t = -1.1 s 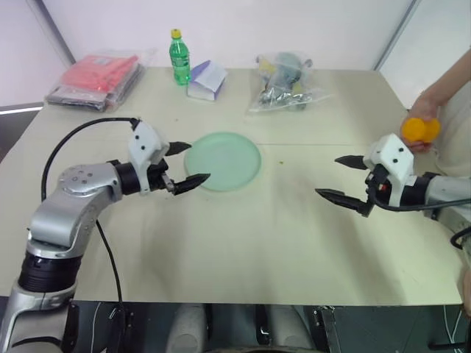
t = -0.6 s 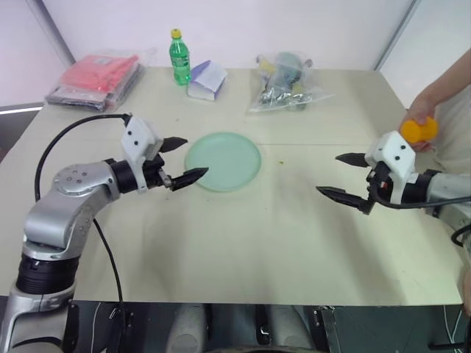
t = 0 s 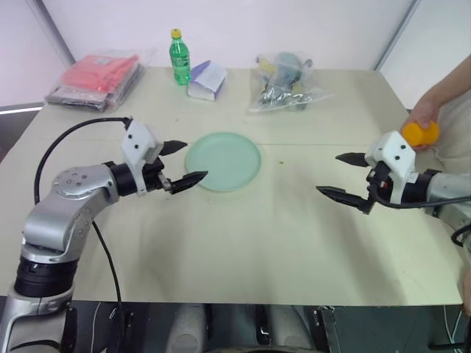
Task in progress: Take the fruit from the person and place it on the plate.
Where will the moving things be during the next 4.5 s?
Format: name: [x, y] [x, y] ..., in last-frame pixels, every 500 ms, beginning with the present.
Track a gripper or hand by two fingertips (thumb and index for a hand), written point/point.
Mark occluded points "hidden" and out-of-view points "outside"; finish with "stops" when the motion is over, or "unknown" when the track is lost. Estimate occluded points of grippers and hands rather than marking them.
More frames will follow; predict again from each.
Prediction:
orange toy fruit: [420, 133] [340, 109] [263, 117] [265, 115] [264, 118] [264, 120] [265, 119] [268, 128] [251, 142] [233, 157]
left gripper: [188, 144]/[208, 172] [189, 144]/[209, 172] [190, 144]/[210, 173] [195, 145]/[215, 174] [197, 141]/[217, 171] [199, 138]/[219, 169] [198, 140]/[218, 171] [188, 142]/[210, 172] [170, 147]/[195, 174] [152, 153]/[181, 176]
right gripper: [335, 157]/[316, 187] [334, 158]/[315, 187] [328, 153]/[309, 176] [293, 129]/[283, 126] [282, 137]/[271, 124] [273, 142]/[261, 119] [268, 134]/[258, 110] [265, 135]/[259, 129] [249, 143]/[239, 147] [233, 152]/[219, 165]
person's hand: [426, 126]/[402, 132] [348, 103]/[321, 114] [279, 117]/[243, 120] [280, 114]/[246, 120] [282, 116]/[245, 123] [283, 118]/[245, 126] [281, 111]/[244, 123] [302, 95]/[285, 96] [321, 113]/[313, 110] [341, 131]/[341, 124]

